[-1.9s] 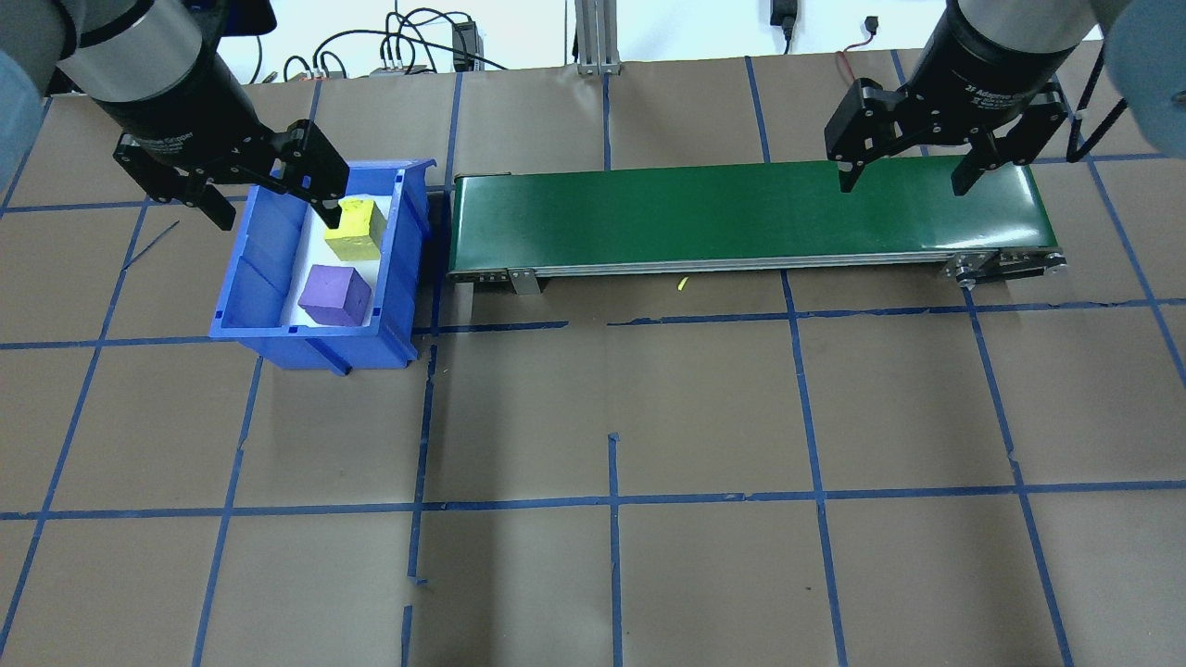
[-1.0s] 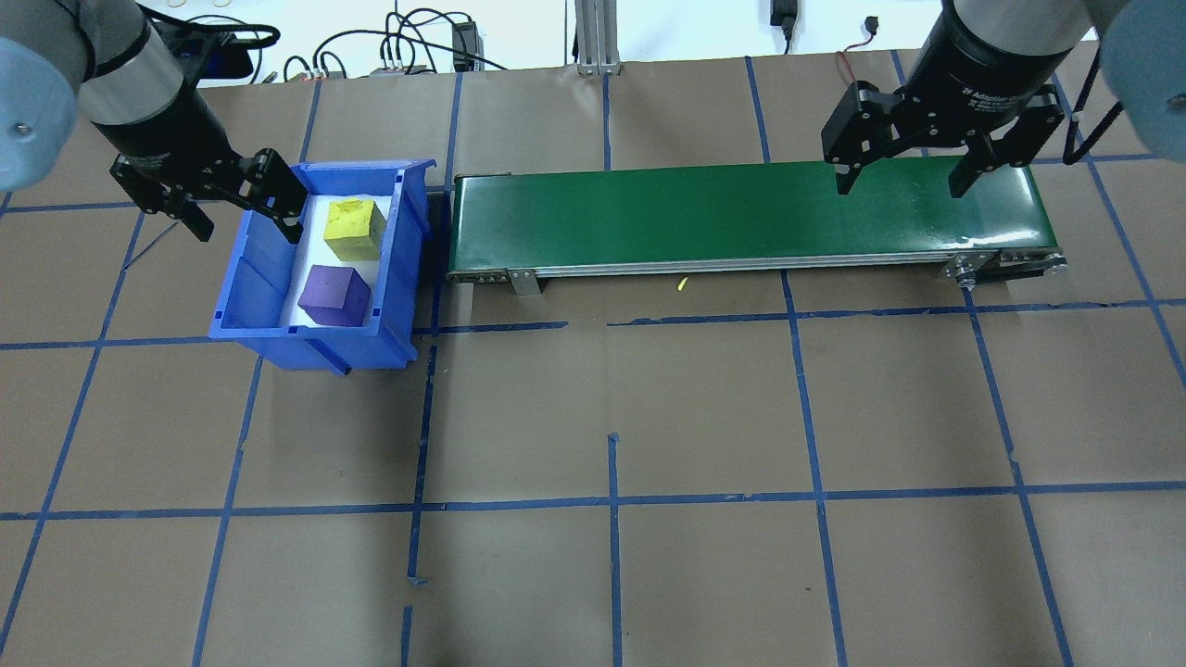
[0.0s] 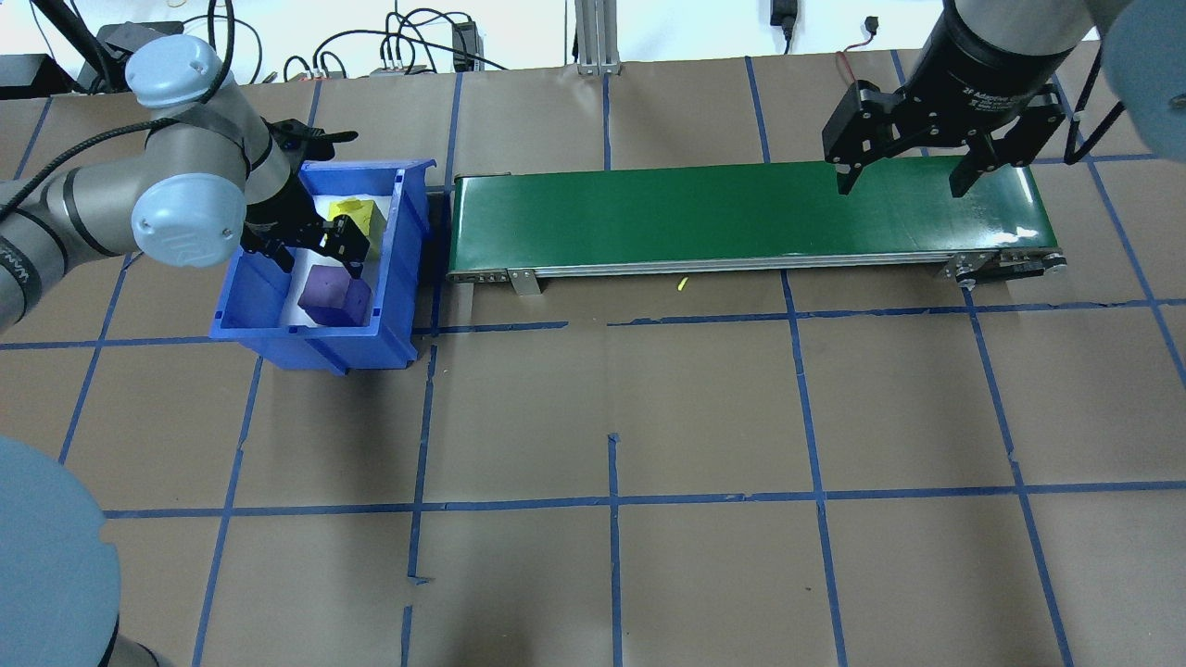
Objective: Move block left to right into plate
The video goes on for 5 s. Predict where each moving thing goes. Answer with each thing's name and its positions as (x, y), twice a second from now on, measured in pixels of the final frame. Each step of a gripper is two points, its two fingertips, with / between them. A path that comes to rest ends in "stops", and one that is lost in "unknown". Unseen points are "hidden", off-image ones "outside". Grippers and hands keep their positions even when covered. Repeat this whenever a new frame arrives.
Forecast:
purple cube: (334, 296) (328, 294) (289, 266) (291, 207) (398, 197) (466, 205) (502, 210) (526, 210) (552, 209) (576, 208) (600, 207)
left gripper: (287, 269)/(358, 274) (294, 271)/(352, 281) (255, 243)/(313, 257) (255, 183)/(320, 197) (365, 176)/(422, 186) (436, 186)/(487, 194) (456, 193)/(523, 196) (431, 176)/(510, 176) (346, 154)/(429, 154) (305, 179)/(380, 179) (299, 197)/(369, 195)

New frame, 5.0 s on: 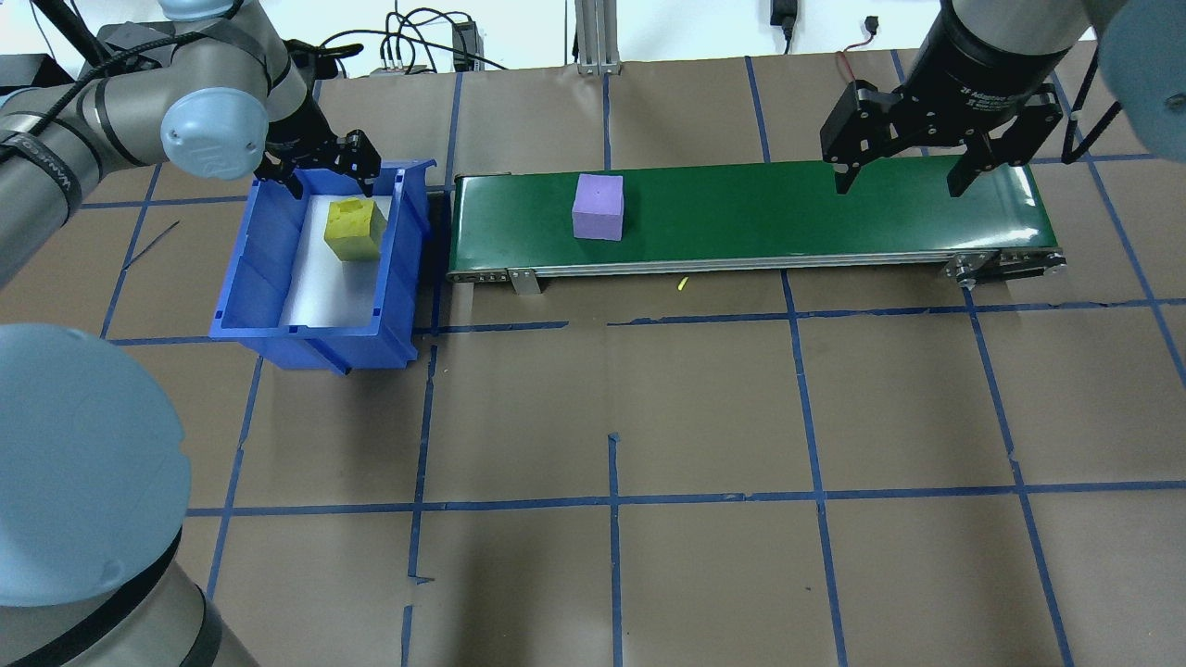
purple cube: (599, 208) (624, 206) (648, 206) (672, 204) (697, 202) (721, 202) (746, 200) (767, 200) (793, 198) (815, 198) (840, 197)
yellow cube: (354, 230) (354, 230) (346, 227) (334, 206) (389, 192) (467, 196) (491, 200) (504, 207) (528, 206) (549, 204) (572, 203)
left gripper: (298, 196)/(369, 195) (312, 218)/(375, 215) (313, 218)/(368, 222) (298, 192)/(360, 205) (351, 177)/(415, 191) (434, 184)/(493, 195) (461, 189)/(515, 200) (453, 194)/(522, 199) (396, 191)/(479, 191) (269, 221)/(372, 218) (205, 242)/(318, 240)
right gripper: (841, 191)/(954, 195) (841, 191)/(954, 195) (841, 191)/(954, 195) (841, 191)/(954, 195) (841, 191)/(954, 195) (841, 191)/(954, 195) (841, 191)/(954, 195) (842, 191)/(953, 194) (845, 189)/(958, 193) (852, 189)/(953, 197) (865, 172)/(955, 185)

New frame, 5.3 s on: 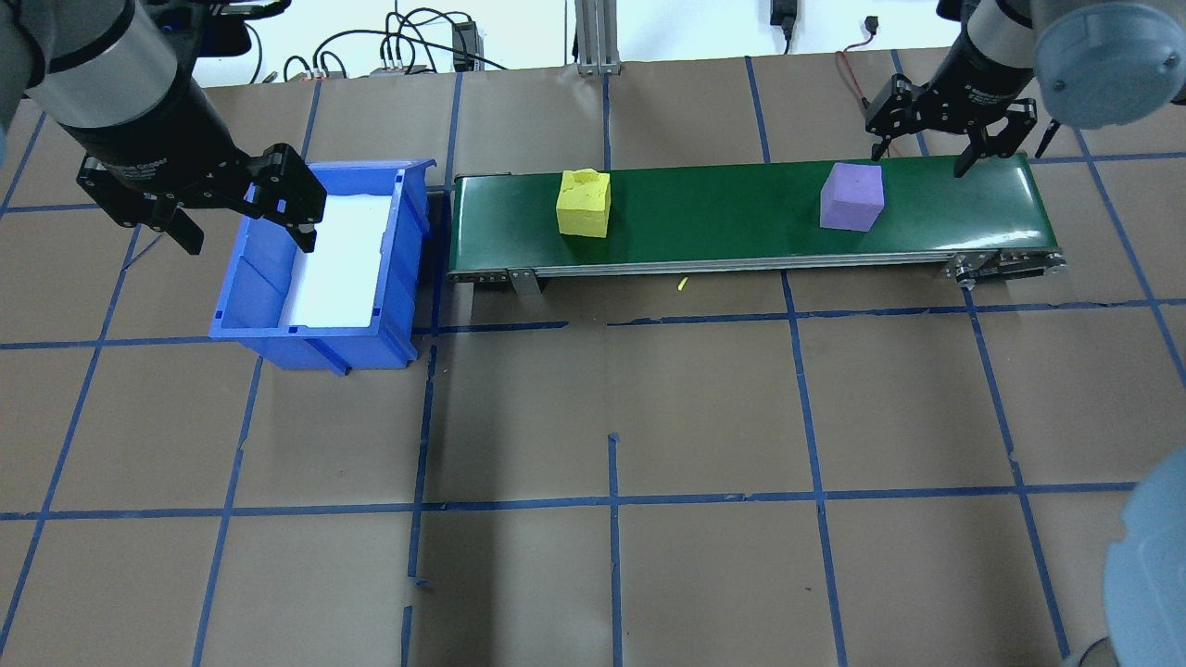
purple cube: (852, 196) (874, 195) (902, 195) (927, 195) (955, 194) (1035, 202) (1129, 219) hidden hidden hidden hidden
yellow cube: (584, 202) (606, 202) (632, 200) (657, 200) (680, 198) (704, 198) (729, 196) (753, 196) (778, 195) (803, 194) (827, 193)
right gripper: (875, 157)/(958, 174) (905, 142)/(968, 176) (902, 164)/(958, 199) (901, 179)/(960, 211) (922, 187)/(984, 205) (1008, 203)/(1073, 202) (1101, 222)/(1173, 215) outside outside outside outside

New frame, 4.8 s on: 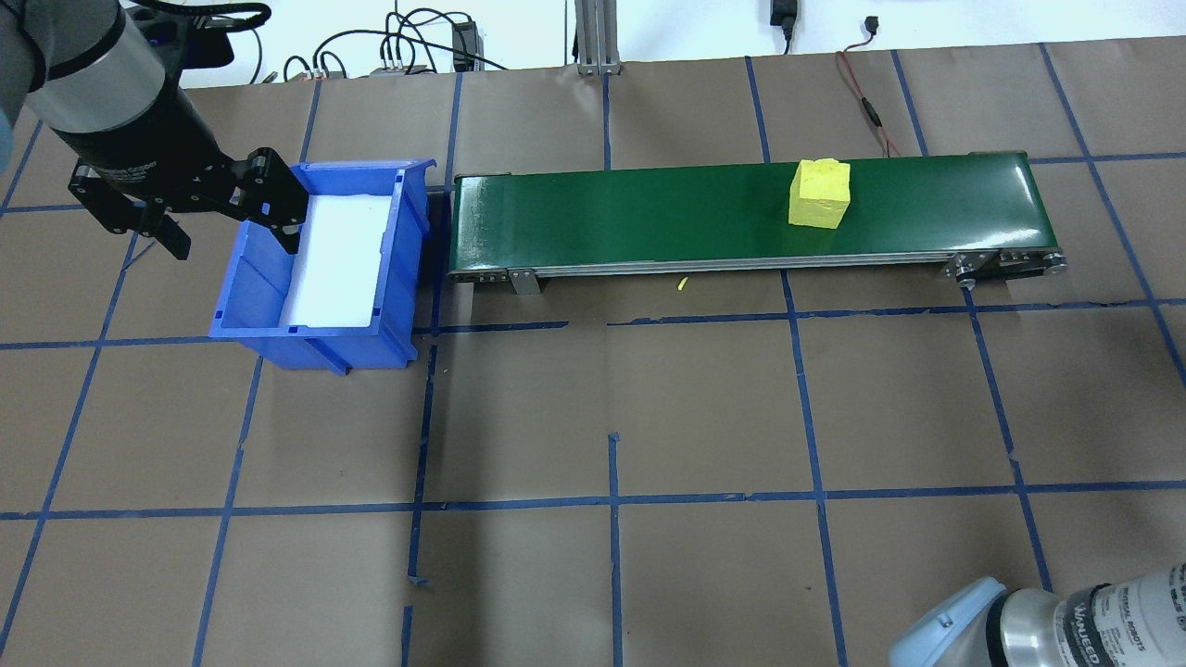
yellow cube: (819, 193) (844, 192) (869, 191) (896, 190) (922, 189) (946, 189) (961, 191) (1037, 209) hidden hidden hidden
right gripper: outside outside (1053, 202)/(1123, 199) (957, 167)/(1022, 181) (924, 145)/(986, 169) (917, 164)/(984, 185) (932, 180)/(997, 190) (1011, 202)/(1079, 203) outside outside outside

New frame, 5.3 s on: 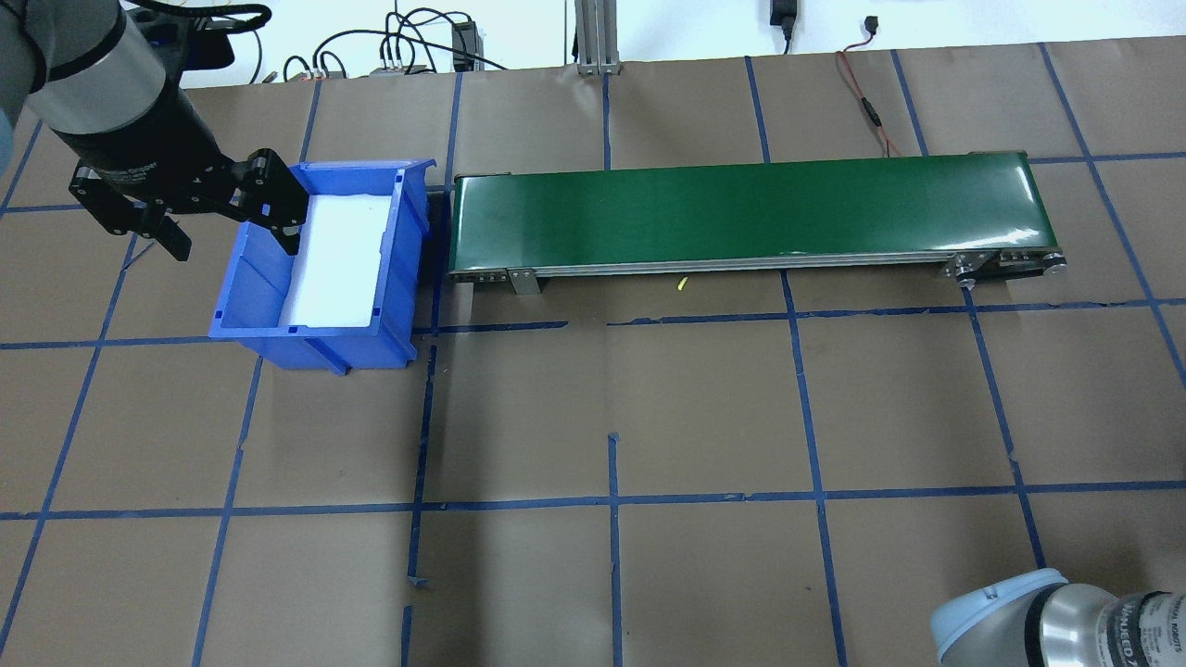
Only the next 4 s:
right gripper: outside outside outside outside outside (1010, 229)/(1115, 228) (823, 192)/(936, 197) (799, 187)/(908, 198) (804, 182)/(913, 193)

